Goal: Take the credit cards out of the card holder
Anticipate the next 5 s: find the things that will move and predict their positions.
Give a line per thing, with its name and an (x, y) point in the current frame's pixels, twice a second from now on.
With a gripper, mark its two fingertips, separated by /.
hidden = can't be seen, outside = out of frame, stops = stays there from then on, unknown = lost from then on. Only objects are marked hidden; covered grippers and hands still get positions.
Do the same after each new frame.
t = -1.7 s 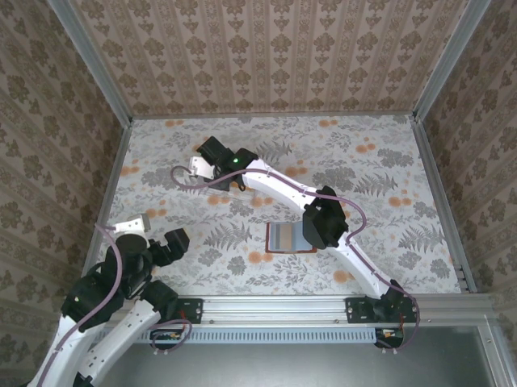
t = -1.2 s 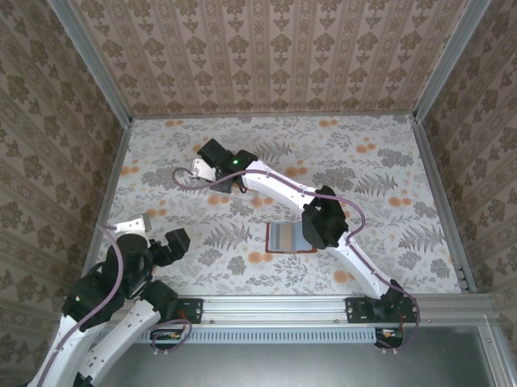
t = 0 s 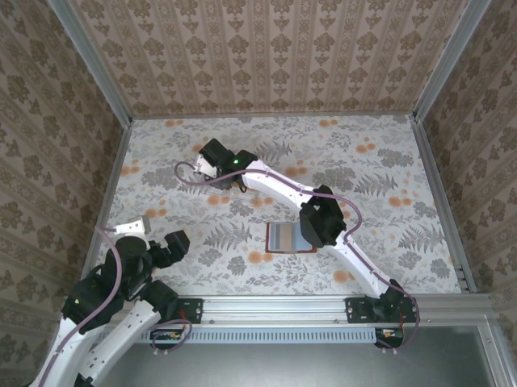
robot's left gripper: (155, 241)/(183, 233) (156, 241)/(183, 233) (174, 235)/(201, 228) (220, 232)/(242, 229) (251, 234)/(265, 233) (263, 236)/(276, 235) (267, 238)/(279, 237) (268, 239)/(286, 238) (268, 237)/(291, 237) stops
robot's right gripper: (220, 178)/(223, 170) (221, 179)/(225, 170) (236, 174)/(245, 167) (296, 215)/(306, 214) (309, 230)/(318, 231) (307, 234)/(312, 234) (306, 234)/(310, 235) (306, 234)/(310, 234) (304, 233)/(311, 234) (309, 227)/(319, 228) (308, 236)/(314, 237)

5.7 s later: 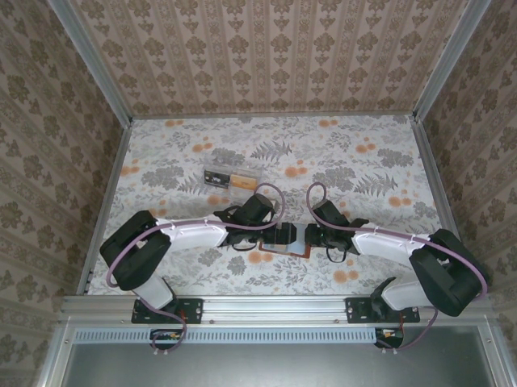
robot's left gripper: (269, 235)/(293, 236) (272, 236)/(295, 237) (271, 235)/(295, 237) (271, 235)/(295, 237) (270, 234)/(294, 236) (270, 237)/(294, 239) (275, 238)/(298, 241) (275, 239)/(298, 241) (276, 238)/(299, 241) (275, 238)/(298, 240) (255, 227)/(278, 227)
robot's right gripper: (308, 236)/(313, 236) (307, 235)/(312, 236) (306, 235)/(313, 235) (308, 225)/(318, 226) (308, 233)/(318, 234) (309, 238)/(315, 238) (308, 238)/(315, 238) (306, 236)/(319, 238) (310, 229)/(326, 231) (307, 229)/(319, 230) (314, 235)/(324, 235)

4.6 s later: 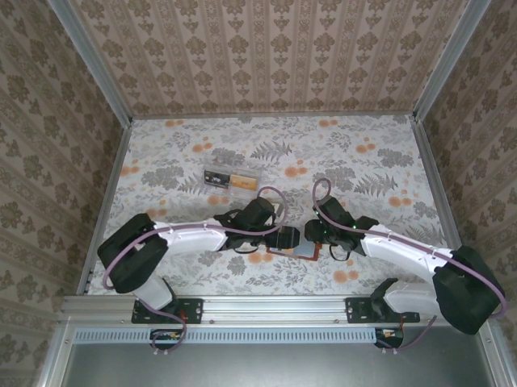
robot's left gripper: (273, 237)/(296, 239) (253, 229)/(274, 228) (263, 232)/(263, 232) (274, 235)/(274, 235) (275, 236)/(275, 236) (275, 237)/(276, 237) (275, 237)/(276, 237) (275, 237)/(275, 237) (272, 237)/(272, 237) (269, 235)/(270, 235) (271, 240)/(271, 240)
robot's right gripper: (308, 231)/(318, 232) (312, 234)/(321, 233) (296, 234)/(301, 234) (296, 239)/(301, 240) (292, 238)/(297, 239) (290, 238)/(295, 240) (290, 239)/(294, 240) (293, 238)/(294, 239) (297, 238)/(298, 239) (291, 235)/(294, 236) (291, 239)/(295, 241)

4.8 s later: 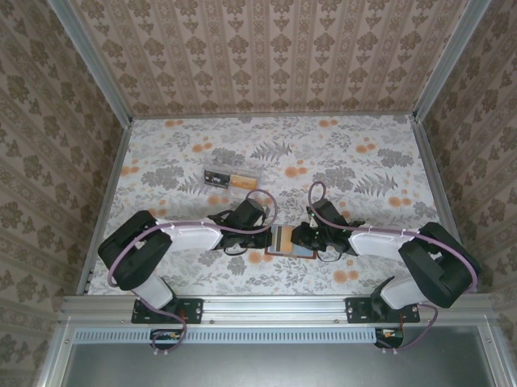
gold card with black stripe: (284, 239) (284, 239) (284, 239) (285, 239) (286, 239) (288, 239) (289, 239) (298, 238) (320, 237) (298, 214) hidden
robot's left gripper: (270, 241)/(270, 241) (270, 240)/(270, 240) (274, 239)/(274, 239) (274, 239)/(275, 239) (274, 238)/(274, 238) (274, 238)/(274, 238) (274, 238)/(275, 238) (274, 238)/(275, 238) (274, 237)/(274, 237) (242, 212)/(267, 214) (179, 225)/(204, 222)
robot's right gripper: (291, 239)/(295, 240) (291, 239)/(295, 240) (290, 239)/(294, 240) (290, 239)/(292, 240) (293, 239)/(293, 239) (295, 238)/(296, 239) (291, 239)/(292, 240) (301, 237)/(301, 237) (321, 238)/(321, 238) (310, 218)/(311, 218) (248, 188)/(249, 187)

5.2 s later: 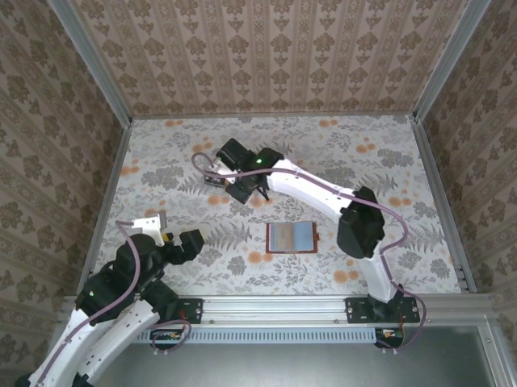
robot's right gripper: (239, 188)/(239, 187) (238, 180)/(238, 179) (244, 179)/(244, 178) (247, 183)/(247, 182) (246, 185)/(248, 177) (248, 179)/(250, 171) (247, 174)/(250, 166) (249, 182)/(254, 169) (245, 178)/(253, 159) (248, 181)/(255, 162) (251, 173)/(260, 155)

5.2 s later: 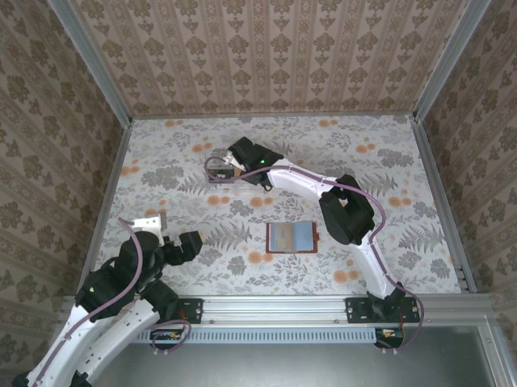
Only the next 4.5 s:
robot's left gripper: (169, 238)/(196, 233) (169, 238)/(197, 233) (180, 235)/(207, 231) (220, 232)/(242, 231) (254, 233)/(269, 233) (265, 235)/(279, 235) (267, 237)/(279, 237) (271, 233)/(283, 234) (269, 234)/(282, 234) (270, 238)/(283, 238)
robot's right gripper: (251, 171)/(260, 153) (250, 170)/(259, 152) (254, 175)/(267, 160) (283, 200)/(295, 196) (303, 227)/(307, 226) (312, 238)/(315, 238) stops

